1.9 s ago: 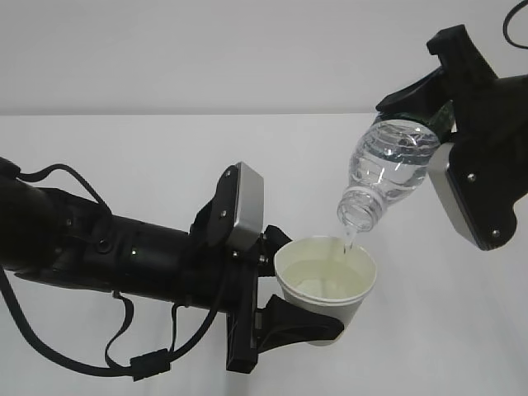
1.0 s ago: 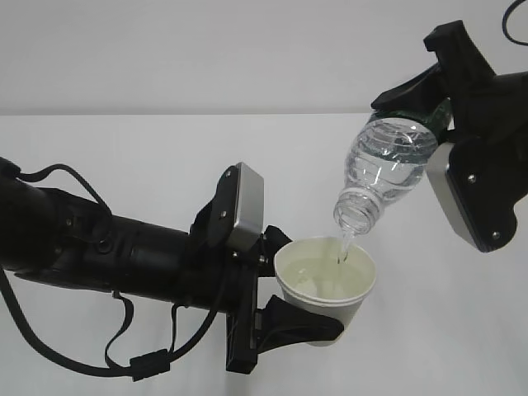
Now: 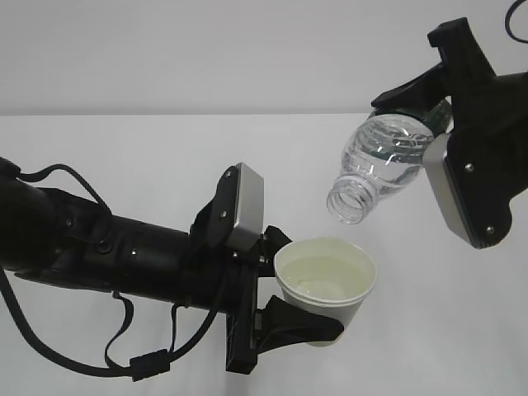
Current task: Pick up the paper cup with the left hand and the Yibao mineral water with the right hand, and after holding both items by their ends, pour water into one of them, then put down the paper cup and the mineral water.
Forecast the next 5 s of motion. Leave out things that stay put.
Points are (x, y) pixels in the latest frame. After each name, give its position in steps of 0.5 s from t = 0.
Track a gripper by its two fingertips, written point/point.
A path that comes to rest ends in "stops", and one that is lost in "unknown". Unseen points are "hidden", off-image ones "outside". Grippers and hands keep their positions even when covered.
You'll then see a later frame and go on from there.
white paper cup: (325, 290) (325, 285) (325, 284) (325, 282) (324, 279) (323, 268) (322, 264) (321, 261) (321, 256) stops
clear water bottle with green label: (394, 151) (392, 148) (390, 144) (389, 140) (387, 134) (386, 122) (384, 94) (388, 73) (395, 55) (397, 54) (397, 68)
robot's left gripper: (330, 279)/(338, 324) (330, 275)/(339, 320) (330, 275)/(339, 320) (330, 272)/(339, 316) (330, 271)/(340, 313) (328, 258)/(341, 297) (328, 256)/(341, 293) (327, 252)/(341, 289) (326, 247)/(342, 283) stops
robot's right gripper: (396, 143)/(380, 105) (394, 144)/(381, 104) (393, 145)/(382, 104) (392, 146)/(383, 103) (391, 146)/(384, 103) (388, 143)/(385, 98) (382, 128)/(390, 82) (381, 120)/(395, 77) (381, 101)/(404, 63) (382, 97)/(408, 61) (374, 120)/(398, 88)

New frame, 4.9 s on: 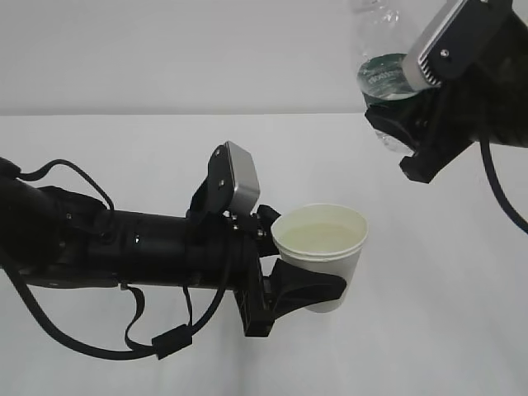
white paper cup: (319, 256) (317, 247) (299, 230) (268, 208) (238, 191) (212, 182) (181, 177) (149, 172) (130, 170) (107, 167) (111, 186)
clear water bottle with green label: (390, 70) (419, 60) (418, 57) (418, 57) (418, 57) stops
robot's left gripper: (325, 248)/(340, 283) (322, 240)/(339, 272) (306, 224)/(323, 253) (273, 201)/(291, 224) (242, 184)/(259, 203) (217, 177)/(235, 195) (185, 170)/(203, 186) (146, 173)/(166, 186) (136, 166)/(155, 179) (111, 162)/(132, 173) (118, 185)/(138, 195)
robot's right gripper: (375, 116)/(398, 83) (397, 105)/(424, 78) (395, 103)/(423, 76) stops

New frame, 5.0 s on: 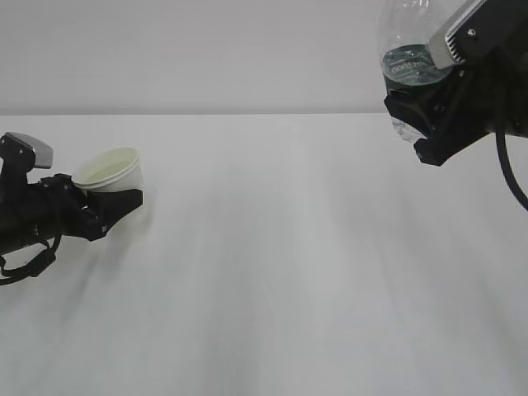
white paper cup: (111, 187) (111, 197) (109, 197) (105, 192) (106, 200) (106, 201) (105, 201) (105, 201) (106, 203) (108, 205) (111, 207)
robot's left gripper: (118, 185)/(138, 194) (115, 193)/(136, 204) (113, 193)/(134, 204) (108, 189)/(130, 200) (108, 196)/(130, 206) (108, 198)/(130, 208) (106, 196)/(128, 206) (104, 196)/(129, 206) (105, 194)/(133, 207) (109, 195)/(137, 210) (109, 195)/(138, 210)

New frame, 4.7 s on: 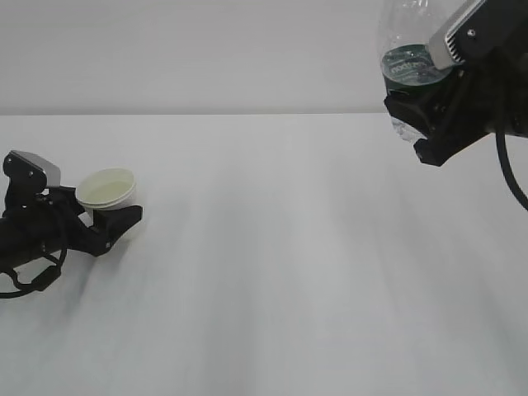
clear water bottle with green label: (414, 59) (414, 59) (414, 59) (414, 59) (414, 59) (419, 60) (427, 58) (444, 54) (463, 53) (457, 70) (450, 90)
robot's left gripper: (109, 195)/(138, 210) (109, 203)/(137, 217) (104, 220)/(133, 233) (91, 230)/(121, 243) (87, 227)/(117, 239) (77, 214)/(109, 227) (71, 204)/(104, 218) (58, 213)/(93, 227) (52, 224)/(85, 239) (42, 201)/(78, 217) (41, 198)/(77, 215)
robot's right gripper: (393, 105)/(420, 76) (393, 105)/(420, 76) (393, 105)/(420, 76) (393, 105)/(420, 76) (393, 105)/(420, 76) (397, 107)/(424, 79) (407, 104)/(434, 75) (429, 97)/(459, 71) (440, 93)/(471, 69) (434, 107)/(464, 84) (434, 132)/(462, 109)

